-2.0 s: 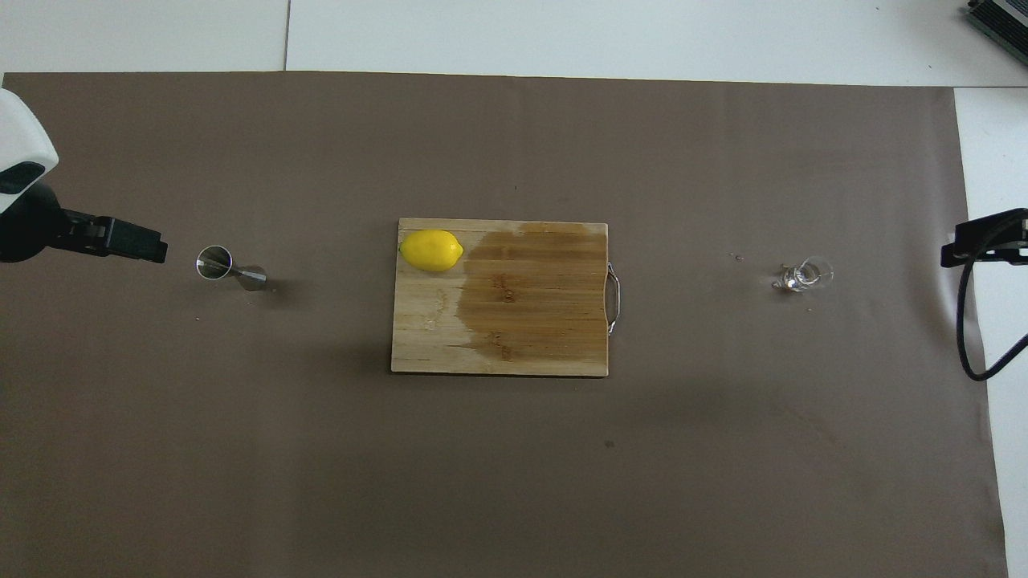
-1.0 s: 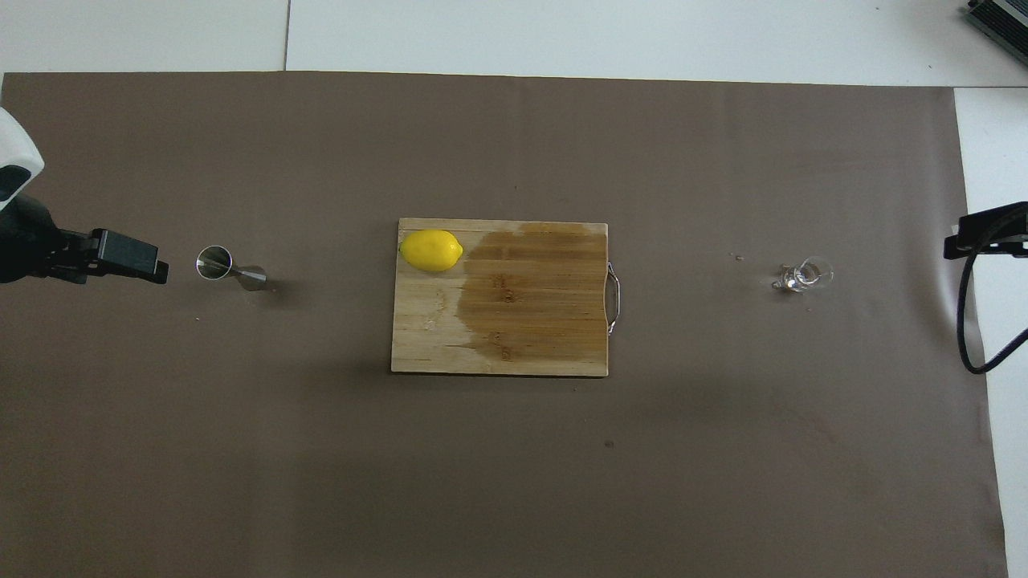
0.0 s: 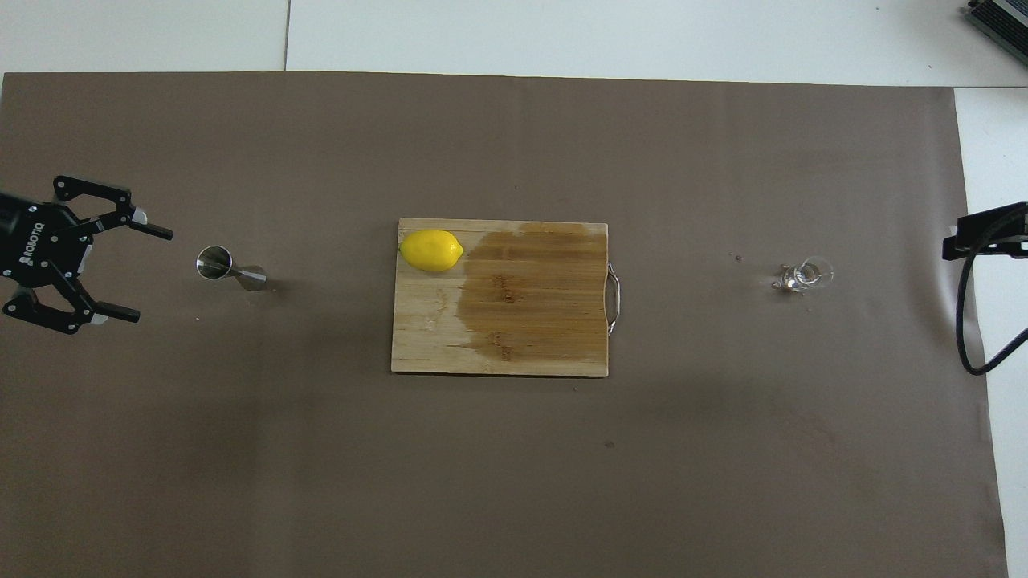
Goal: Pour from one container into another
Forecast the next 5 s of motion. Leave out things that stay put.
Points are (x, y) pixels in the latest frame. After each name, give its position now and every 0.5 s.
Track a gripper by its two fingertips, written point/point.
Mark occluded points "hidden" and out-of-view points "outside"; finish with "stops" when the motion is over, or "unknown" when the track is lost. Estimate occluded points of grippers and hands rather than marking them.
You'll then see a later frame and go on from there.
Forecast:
robot's left gripper: (166, 235)/(134, 311) (181, 217)/(160, 292) (165, 200)/(155, 274) (185, 205)/(177, 276) (191, 217)/(185, 282) (203, 228)/(197, 288) (210, 232)/(205, 291) (216, 234)/(212, 293) (221, 238)/(218, 297) (222, 240)/(220, 299) (210, 236)/(210, 295)

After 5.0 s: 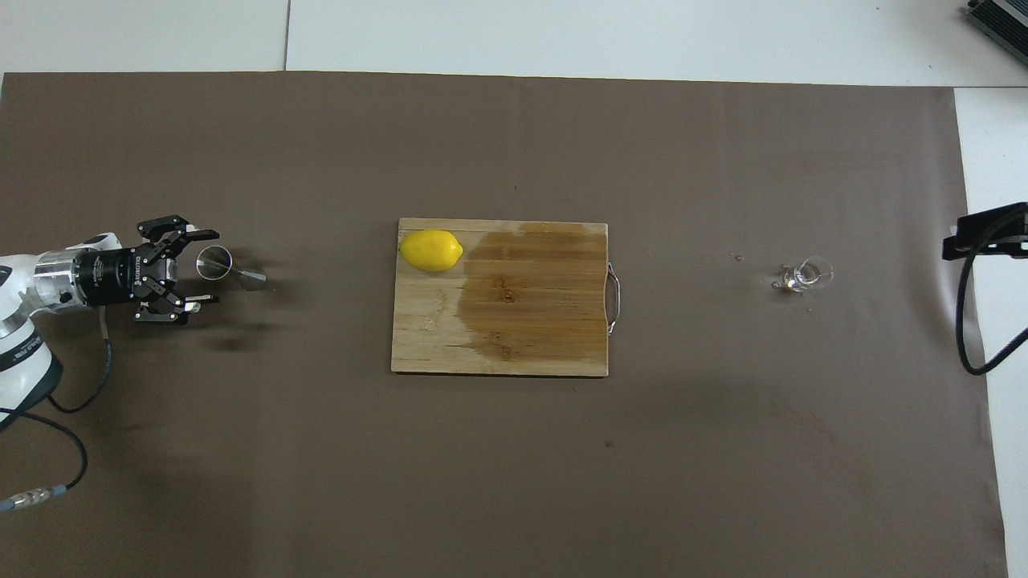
steel jigger: (230, 268) (230, 268) (230, 268) (230, 268) (230, 268) (229, 267) (228, 267) (236, 260) (259, 231) (335, 220) (407, 229)
robot's left gripper: (210, 235)/(210, 295) (212, 235)/(212, 294) (216, 236)/(217, 295) (220, 239)/(221, 289) (222, 241)/(223, 283) (222, 242)/(222, 281) (224, 246)/(224, 275) (231, 242)/(231, 271) (251, 209)/(252, 241) (334, 194)/(335, 227) (409, 206)/(410, 238)

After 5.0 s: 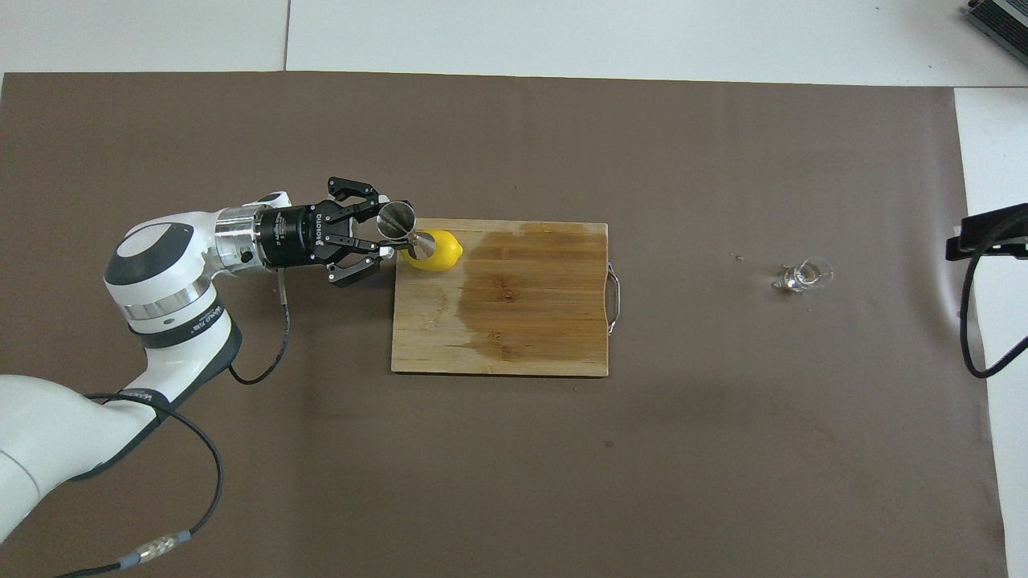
steel jigger: (403, 228) (468, 245) (507, 258) (509, 267) stops
robot's left gripper: (405, 205)/(406, 237) (471, 223)/(473, 255) (514, 239)/(517, 270) (514, 247)/(518, 278) (512, 253)/(516, 283) (510, 254)/(514, 284) (510, 254)/(515, 285) (501, 241)/(509, 301) (486, 239)/(492, 299) (425, 210)/(423, 273) (347, 195)/(321, 260)
robot's right gripper: outside/(955, 250) outside/(955, 250) outside/(955, 250) outside/(955, 250) outside/(955, 250) outside/(955, 250) outside/(955, 250) outside/(955, 250) outside/(955, 250) outside/(966, 243) outside/(986, 258)

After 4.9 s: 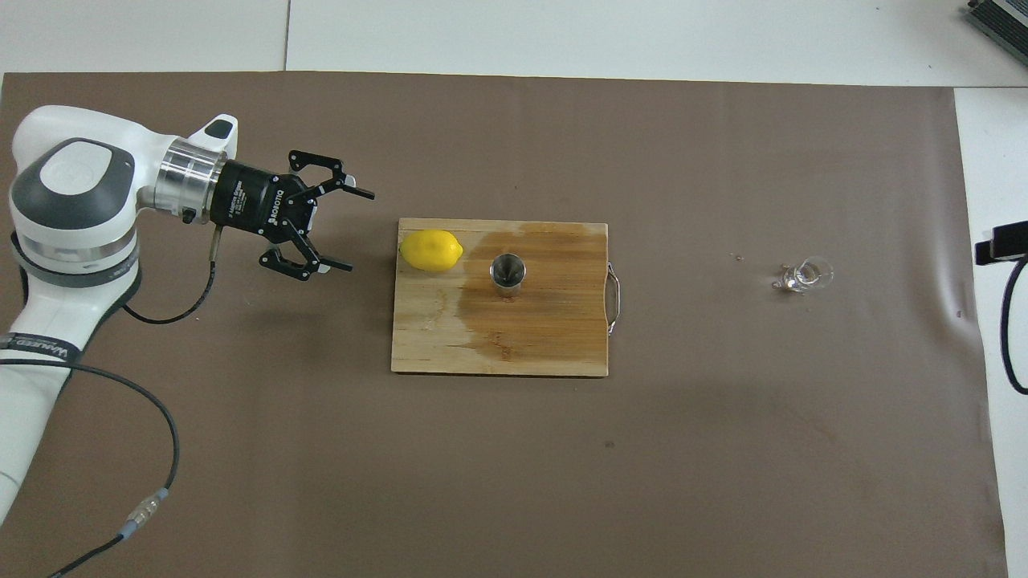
robot's left gripper: (367, 196)/(346, 262) (289, 201)/(243, 258) (251, 213)/(174, 231) (191, 197)/(107, 189) (186, 248)/(105, 241) (200, 264)/(122, 256) (181, 266)/(101, 258) (134, 258)/(47, 259) (145, 254)/(54, 262) (145, 255)/(55, 263) (136, 254)/(46, 264)
robot's right gripper: outside/(984, 253) outside/(968, 281) (1001, 278)/(957, 313) (936, 269)/(911, 319) (918, 274)/(900, 327) (901, 268)/(885, 322) (895, 263)/(883, 321) (888, 256)/(878, 315) (872, 261)/(868, 319) (857, 247)/(855, 303) (839, 251)/(840, 305)

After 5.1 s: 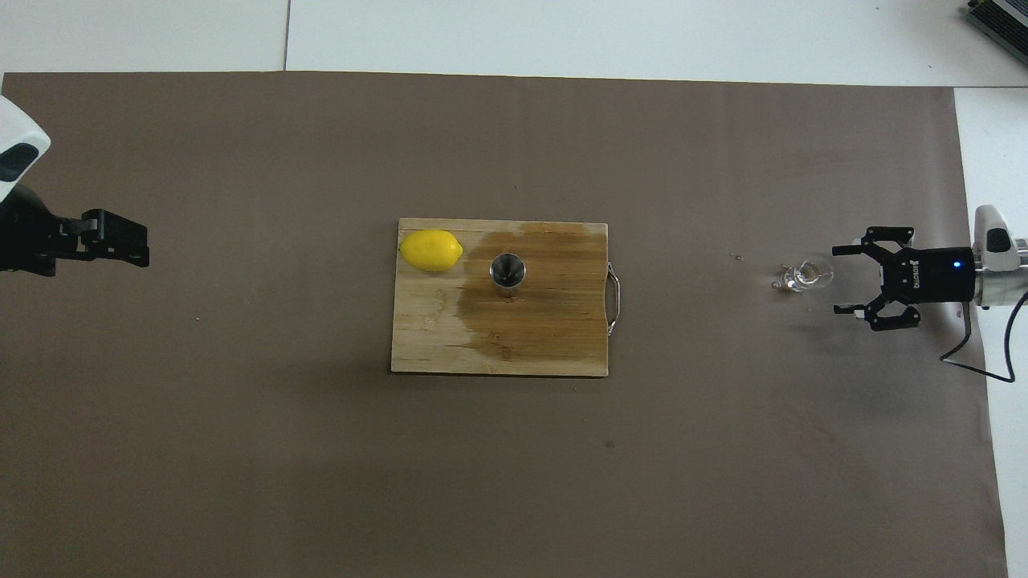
robot's right gripper: (832, 252)/(834, 305) (822, 251)/(824, 304) (813, 248)/(814, 301) (806, 245)/(808, 298) (805, 245)/(806, 298) (804, 245)/(805, 298) (803, 245)/(804, 294) (790, 243)/(790, 286) stops

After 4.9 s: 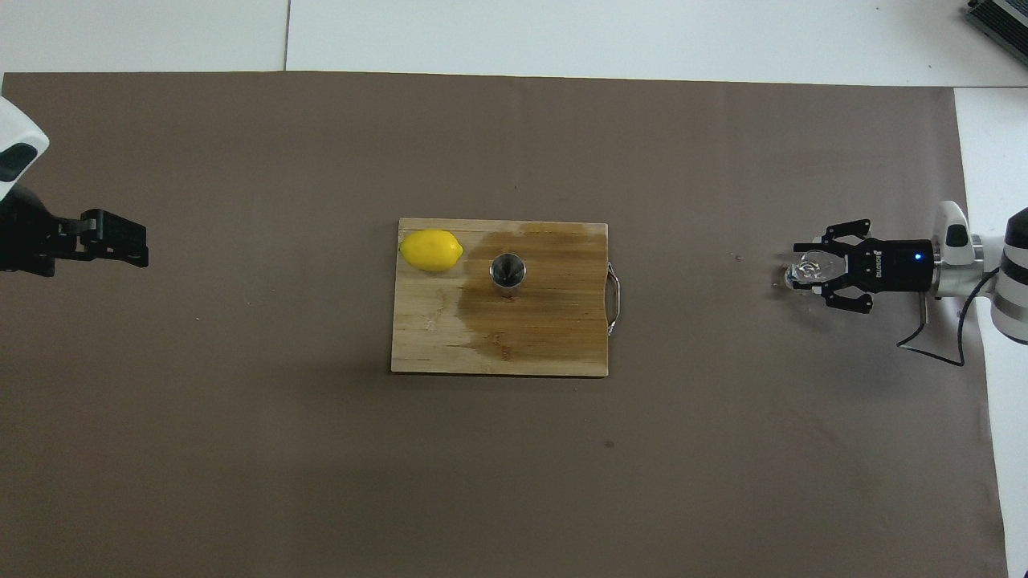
small clear glass: (813, 270) (814, 267) (814, 256) (790, 229) (737, 210) (656, 207) (597, 217) (566, 232) (562, 249) (589, 245) (615, 232)
robot's right gripper: (792, 247)/(792, 282) (791, 250)/(790, 279) (788, 241)/(788, 268) (774, 221)/(773, 248) (717, 193)/(715, 222) (629, 197)/(627, 226) (573, 205)/(571, 236) (545, 219)/(542, 250) (545, 233)/(541, 263) (571, 239)/(565, 269) (599, 221)/(591, 249)

